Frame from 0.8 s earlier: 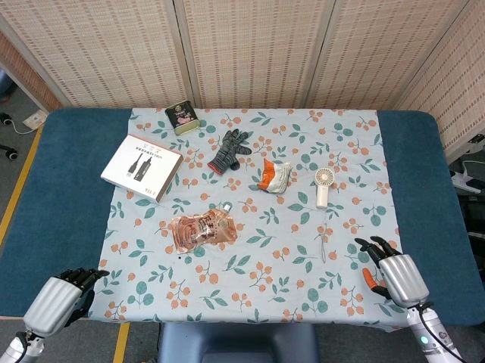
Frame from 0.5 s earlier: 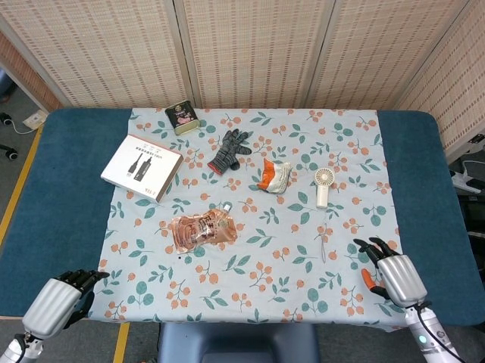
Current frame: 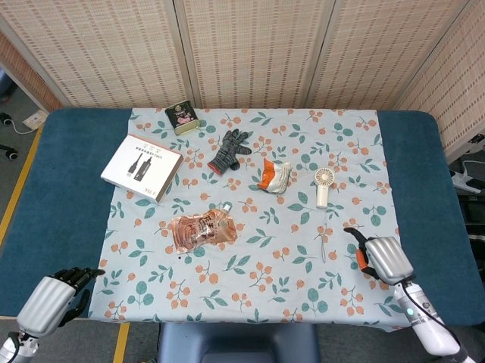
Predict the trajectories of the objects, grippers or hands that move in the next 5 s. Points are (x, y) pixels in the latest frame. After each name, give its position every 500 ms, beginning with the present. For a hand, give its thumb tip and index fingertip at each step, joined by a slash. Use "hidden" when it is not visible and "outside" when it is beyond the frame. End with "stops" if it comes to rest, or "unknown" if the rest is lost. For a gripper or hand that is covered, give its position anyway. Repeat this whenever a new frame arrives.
right robot hand: (359, 250)/(344, 229) (348, 228)/(335, 205) (344, 217)/(332, 194) (342, 211)/(331, 189) (341, 210)/(331, 188) (342, 211)/(332, 189) (341, 211)/(330, 189) (339, 211)/(330, 189) (338, 210)/(328, 188) stops

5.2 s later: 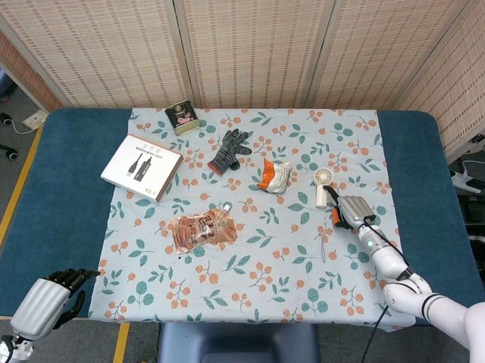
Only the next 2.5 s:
right robot hand: (334, 209)/(324, 187) (335, 210)/(324, 188) (336, 211)/(326, 188) (336, 211)/(327, 188) (338, 211)/(328, 187) (364, 232)/(356, 203)

